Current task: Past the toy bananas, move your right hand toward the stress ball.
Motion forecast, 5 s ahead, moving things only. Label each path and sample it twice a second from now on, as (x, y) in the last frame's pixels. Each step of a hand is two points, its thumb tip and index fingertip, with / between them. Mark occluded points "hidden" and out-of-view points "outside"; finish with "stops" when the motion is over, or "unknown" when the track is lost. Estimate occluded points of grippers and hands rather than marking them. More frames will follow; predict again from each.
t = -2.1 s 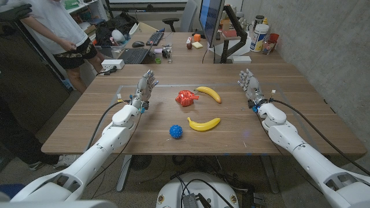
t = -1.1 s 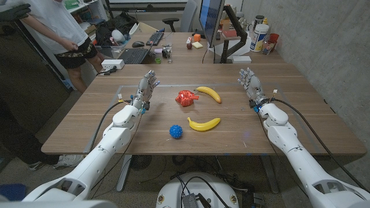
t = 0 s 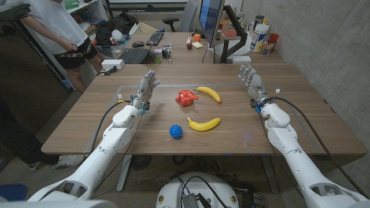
right robot hand: (238, 76)/(241, 66) (238, 73)/(241, 64) (237, 69)/(239, 61) (235, 66)/(237, 58) (234, 63)/(235, 55) (232, 61)/(232, 53) (229, 60)/(229, 53) (227, 59)/(226, 52) (224, 58)/(223, 51) (221, 56)/(219, 51) (217, 55)/(215, 50)

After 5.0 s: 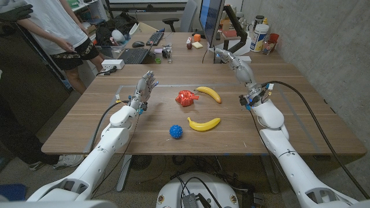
right robot hand: (217, 55)/(215, 50) (214, 56)/(211, 51) (211, 57)/(208, 53) (210, 58)/(204, 55) (213, 62)/(202, 57) (211, 66)/(199, 62) (209, 70)/(196, 66) (206, 76)/(194, 72) (202, 79)/(191, 76) (201, 81)/(190, 77) (199, 85)/(189, 81)

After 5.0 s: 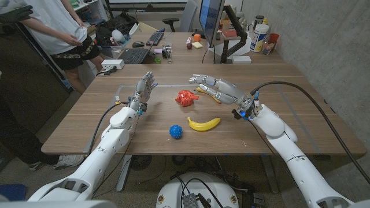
right robot hand: (199, 85)/(189, 81) (197, 90)/(187, 86) (195, 94)/(185, 89) (194, 97)/(183, 92) (192, 99)/(182, 94) (191, 101)/(181, 96) (189, 104)/(179, 99) (188, 107)/(178, 101) (186, 110)/(177, 104) (185, 114)/(175, 108) (184, 116)/(174, 110)

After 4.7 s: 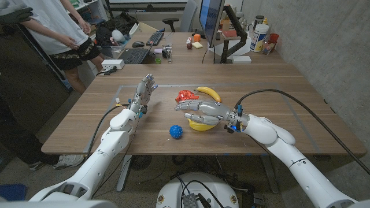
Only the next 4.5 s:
right robot hand: (184, 115)/(175, 109) (183, 117)/(174, 111) (182, 120)/(172, 114) (181, 122)/(171, 116) (179, 124)/(169, 118) (177, 126)/(167, 120) (175, 127)/(166, 121) (174, 128)/(164, 122) (172, 129)/(163, 124) (170, 130)/(161, 125)

